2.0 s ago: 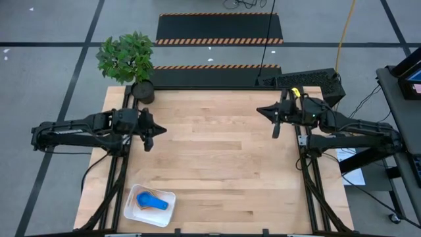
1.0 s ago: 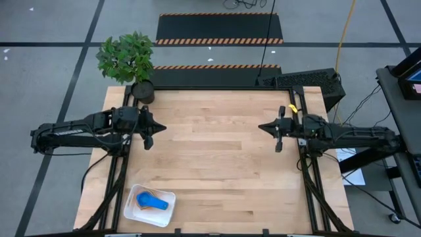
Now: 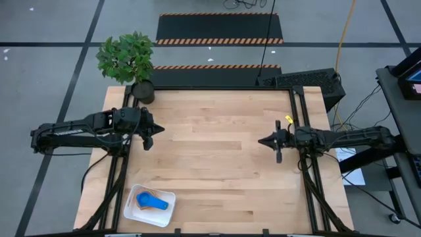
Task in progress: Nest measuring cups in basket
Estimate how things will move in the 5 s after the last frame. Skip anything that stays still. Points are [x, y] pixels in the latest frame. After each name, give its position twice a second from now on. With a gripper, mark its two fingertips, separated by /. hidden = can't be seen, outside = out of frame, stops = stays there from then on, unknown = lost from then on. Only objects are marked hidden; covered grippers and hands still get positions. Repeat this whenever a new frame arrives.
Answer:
robot's left gripper: [164, 129]/[164, 130] [163, 127]/[164, 128] [162, 123]/[162, 124] [163, 129]/[163, 129] [165, 135]/[165, 135] [169, 137]/[169, 137] [170, 144]/[170, 145] [168, 145]/[168, 145] [166, 141]/[166, 141] stops

